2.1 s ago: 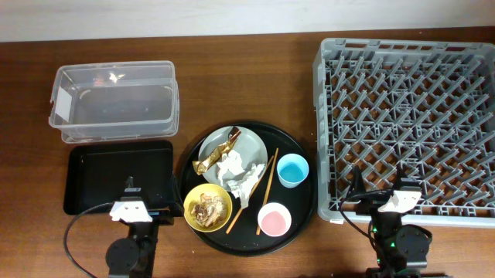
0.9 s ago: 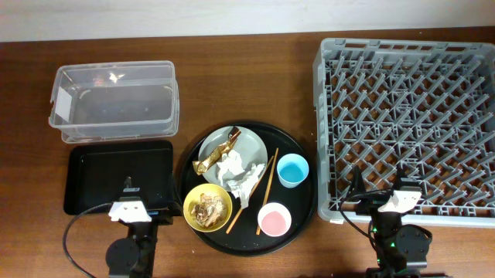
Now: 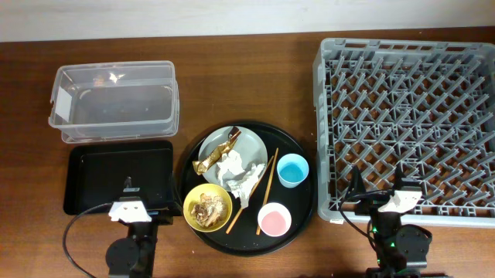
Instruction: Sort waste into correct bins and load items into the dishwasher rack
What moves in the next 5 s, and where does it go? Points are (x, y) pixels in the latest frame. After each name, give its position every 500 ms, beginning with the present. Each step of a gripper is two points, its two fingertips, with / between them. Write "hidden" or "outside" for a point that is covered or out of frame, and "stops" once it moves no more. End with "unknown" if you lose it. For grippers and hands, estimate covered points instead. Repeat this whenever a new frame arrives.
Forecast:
gold foil wrapper: (217, 152) (217, 152) (217, 152) (217, 153) (217, 153) (200, 125) (168, 89) (155, 101) (152, 106) stops
small crumpled white napkin: (230, 164) (230, 164) (230, 164) (230, 164) (230, 164) (230, 164) (230, 164) (230, 165) (230, 166) (176, 100) (124, 116)
robot's left gripper: (131, 178)/(171, 175) (133, 183)/(173, 180) (131, 174)/(174, 169) (153, 137)/(189, 137) (202, 153)/(222, 158) (215, 156)/(215, 156) (142, 82)/(142, 82) (149, 96)/(167, 95) (225, 157)/(235, 160) (171, 96)/(171, 96) (134, 89)/(158, 85)
robot's right gripper: (355, 167)/(394, 169) (352, 170)/(390, 172) (352, 177)/(392, 183) (350, 184)/(389, 191) stops

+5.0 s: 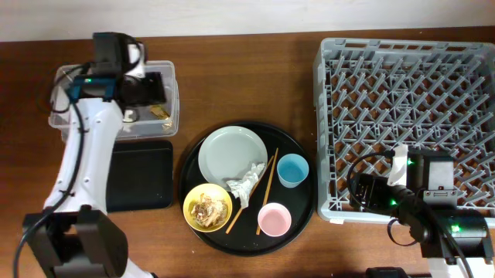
large crumpled white napkin: (245, 184) (245, 184) (245, 183) (229, 160) (179, 120) (144, 113) stops
yellow bowl: (207, 208) (207, 208) (207, 208) (207, 208) (207, 208) (207, 208) (207, 208) (206, 208) (192, 198) (159, 170) (141, 156)
food scraps: (208, 210) (208, 210) (208, 210) (208, 210) (208, 210) (208, 210) (207, 211) (207, 211) (192, 201) (156, 175) (133, 169)
robot's left gripper: (134, 89)/(158, 85) (229, 171)/(252, 179) (235, 180)/(255, 189) (243, 185)/(243, 185) (146, 92)/(146, 92) (129, 97)/(148, 94) (205, 166)/(225, 170) (223, 209)/(240, 210) (225, 208)/(225, 208) (181, 159)/(181, 159) (150, 151)/(150, 151)

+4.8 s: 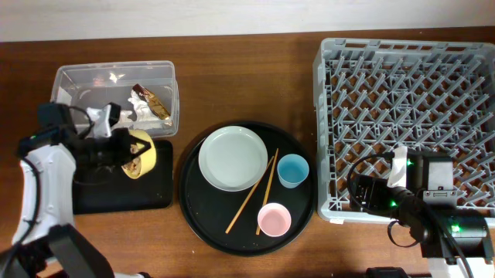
yellow bowl: (138, 154) (145, 159) (142, 154) (141, 148) (139, 148) (188, 131) (225, 144) (233, 147) (238, 150) stops
food scraps: (134, 159) (132, 184) (135, 182) (137, 179) stops
blue cup: (292, 171) (292, 171) (292, 171) (292, 171) (292, 171) (292, 171) (292, 171) (292, 171) (292, 171) (291, 164) (301, 123)
robot's left gripper: (151, 145)/(151, 145) (147, 149)/(147, 149) (145, 147)/(145, 147) (143, 145)/(143, 145) (141, 145)/(141, 145) (199, 133)/(199, 133) (248, 152)/(248, 152) (253, 150)/(264, 156) (281, 162)/(292, 170) (281, 157)/(281, 157) (292, 125)/(292, 125)
robot's right gripper: (350, 186)/(389, 193) (350, 187)/(389, 194) (350, 187)/(389, 194) (350, 187)/(389, 194) (350, 187)/(389, 194) (350, 187)/(389, 194) (350, 187)/(389, 194) (350, 187)/(389, 194) (349, 187)/(388, 195) (353, 174)/(393, 182) (301, 151)/(318, 137)

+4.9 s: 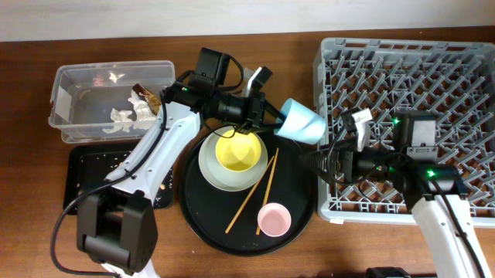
blue cup: (301, 123) (304, 126) (321, 134) (376, 138) (445, 166) (453, 177) (453, 178) (453, 178) (453, 178) (453, 178) hidden
pink cup: (274, 219) (274, 219) (274, 219) (274, 219) (274, 219) (274, 219) (274, 219) (273, 217) (275, 175) (282, 117) (288, 123)
robot's left gripper: (288, 122)/(288, 122) (294, 127)/(294, 127) (292, 128)/(295, 125) (212, 132)/(227, 129) (202, 133)/(218, 130) (201, 133)/(217, 130) (236, 174)/(255, 177) (254, 207)/(260, 210) (258, 185)/(258, 185) (275, 118)/(275, 118) (280, 125)/(280, 125)
robot's right gripper: (302, 159)/(321, 150) (302, 143)/(312, 125) (303, 142)/(309, 129) (374, 147)/(393, 151) (456, 166)/(474, 184) (408, 126)/(438, 149) (347, 153)/(386, 158) (347, 155)/(386, 160) (356, 152)/(397, 158) (307, 131)/(320, 127) (299, 133)/(301, 126)

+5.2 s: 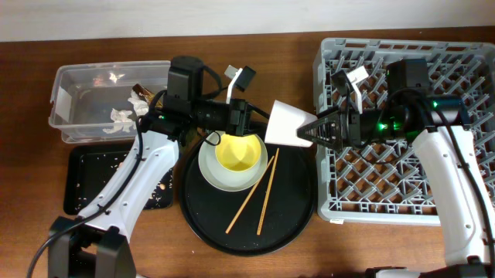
yellow bowl: (238, 150) (238, 150) (238, 150) (238, 150) (238, 150) (244, 147) (274, 137) (365, 113) (456, 89) hidden (444, 100)
pink cup: (291, 125) (325, 133) (447, 136) (439, 137) (431, 137) (426, 137) stops
robot's left gripper: (280, 125)/(280, 125) (242, 141)/(255, 139) (190, 136)/(207, 134) (189, 136)/(208, 134) (162, 158)/(184, 154) (139, 164)/(170, 154) (139, 163)/(170, 154) (140, 155)/(170, 145) (140, 153)/(170, 144) (139, 153)/(171, 143) (137, 159)/(172, 149)
robot's right gripper: (299, 133)/(301, 127) (329, 133)/(345, 133) (441, 130)/(462, 142) (418, 122)/(450, 145) (319, 116)/(354, 118) (248, 159)/(263, 157) (306, 106)/(306, 106) (477, 60)/(477, 60) (484, 90)/(484, 90) (425, 86)/(456, 93) (259, 137)/(286, 133)

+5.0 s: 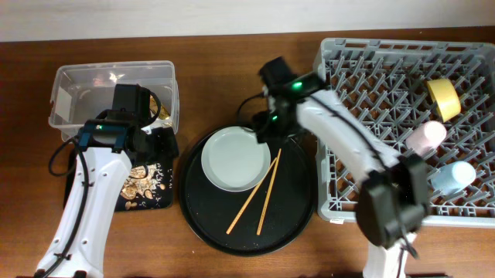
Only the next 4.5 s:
pale grey plate: (236, 158) (236, 158) (260, 116) hidden (383, 78) stops
wooden chopstick: (269, 192) (269, 192) (269, 192) (269, 192) (269, 192) (269, 192) (274, 193) (314, 155) hidden hidden
robot's right gripper: (259, 137)/(286, 133) (263, 157)/(272, 156) (297, 110)/(297, 110) (441, 64)/(441, 64) (388, 87)/(400, 89) (281, 159)/(296, 159) (271, 198)/(279, 198) (301, 156)/(302, 156) (331, 148)/(339, 149) (264, 158)/(281, 156)

